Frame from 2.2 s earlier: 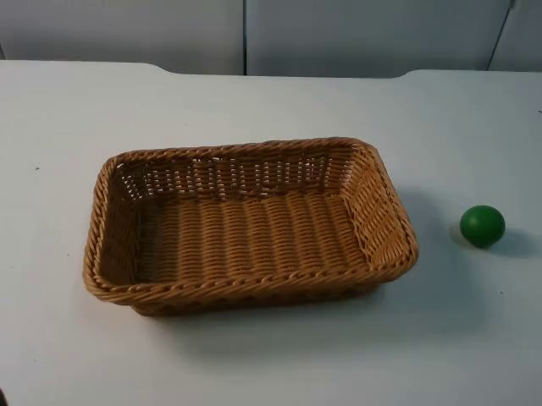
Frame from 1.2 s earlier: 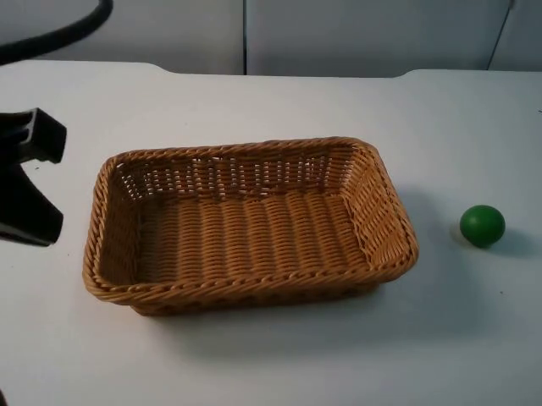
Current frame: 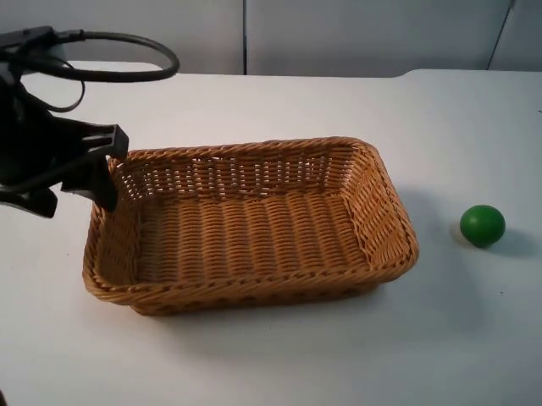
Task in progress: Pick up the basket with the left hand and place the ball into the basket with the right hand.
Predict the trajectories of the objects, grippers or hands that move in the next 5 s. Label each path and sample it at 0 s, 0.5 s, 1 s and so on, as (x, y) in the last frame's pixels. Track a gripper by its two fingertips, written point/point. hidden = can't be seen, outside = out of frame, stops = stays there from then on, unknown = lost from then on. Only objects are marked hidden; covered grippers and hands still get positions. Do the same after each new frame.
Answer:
brown wicker basket: (249, 225) (249, 225) (241, 217) (242, 167) (235, 189) (237, 183) stops
robot's left gripper: (62, 216)/(113, 210) (84, 244)/(130, 236) (115, 221)/(125, 217) (108, 181)/(118, 176) (99, 225)/(108, 218) (104, 222)/(114, 214) stops

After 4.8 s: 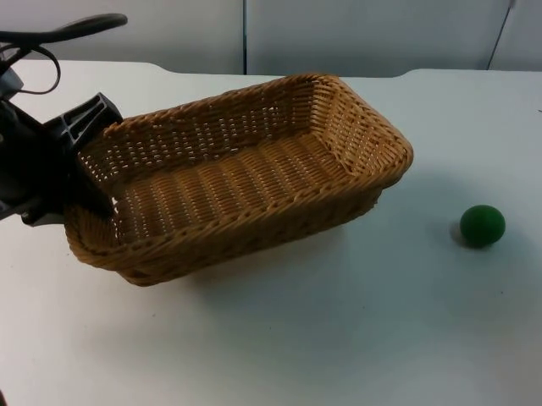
green ball: (482, 226) (482, 226) (482, 226) (482, 226) (482, 226) (471, 221) (421, 204) (350, 182) (279, 160) (250, 162) (235, 162)
robot's right gripper: outside outside (539, 185)/outside (486, 180)/outside (475, 209)/(529, 206) (475, 202)/(511, 200) (472, 73)/(507, 70) outside (239, 100)/(269, 94) (244, 142)/(272, 133) (235, 122)/(273, 112)

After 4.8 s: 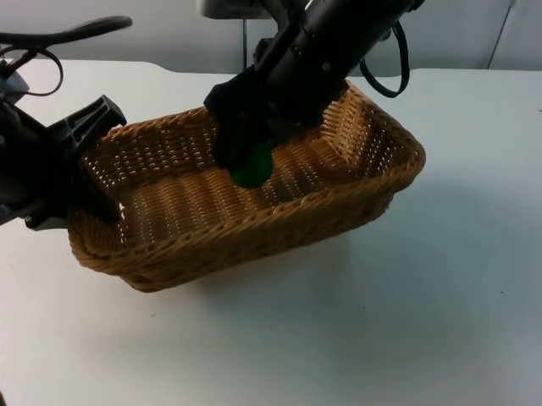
brown wicker basket: (245, 184) (245, 184) (235, 179) (230, 210) (230, 224) (235, 217) stops
green ball: (250, 166) (213, 157) (141, 167) (175, 213) (205, 245) (219, 249) stops
robot's left gripper: (109, 227)/(118, 220) (109, 227)/(118, 220) (100, 219)/(110, 212) (93, 220)/(102, 214) (91, 248)/(126, 226) (98, 202)/(143, 181) (42, 204)/(73, 189) outside outside outside outside
robot's right gripper: (239, 136)/(272, 126) outside outside outside outside outside outside outside outside outside outside

